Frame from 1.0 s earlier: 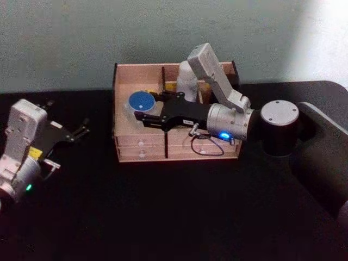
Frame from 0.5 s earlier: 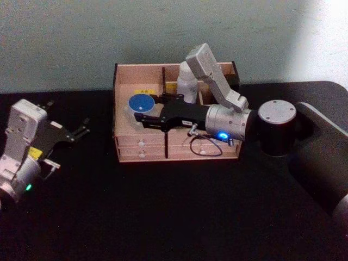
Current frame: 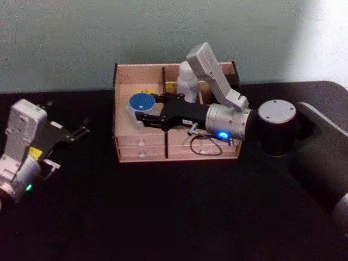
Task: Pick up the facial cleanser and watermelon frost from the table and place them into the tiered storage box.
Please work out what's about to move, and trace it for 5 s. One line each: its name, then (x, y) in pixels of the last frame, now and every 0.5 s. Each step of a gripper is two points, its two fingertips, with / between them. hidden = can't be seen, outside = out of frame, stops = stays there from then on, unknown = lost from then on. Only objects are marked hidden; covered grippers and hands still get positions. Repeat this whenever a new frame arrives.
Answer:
robot's right gripper: (138, 113)/(151, 97) (137, 116)/(153, 95) (136, 117)/(154, 94) (137, 115)/(155, 93) (137, 106)/(156, 83) (143, 109)/(162, 84) (174, 133)/(192, 104) (232, 130)/(257, 109) (280, 124)/(313, 111) (276, 133)/(309, 121) (277, 132)/(310, 120)

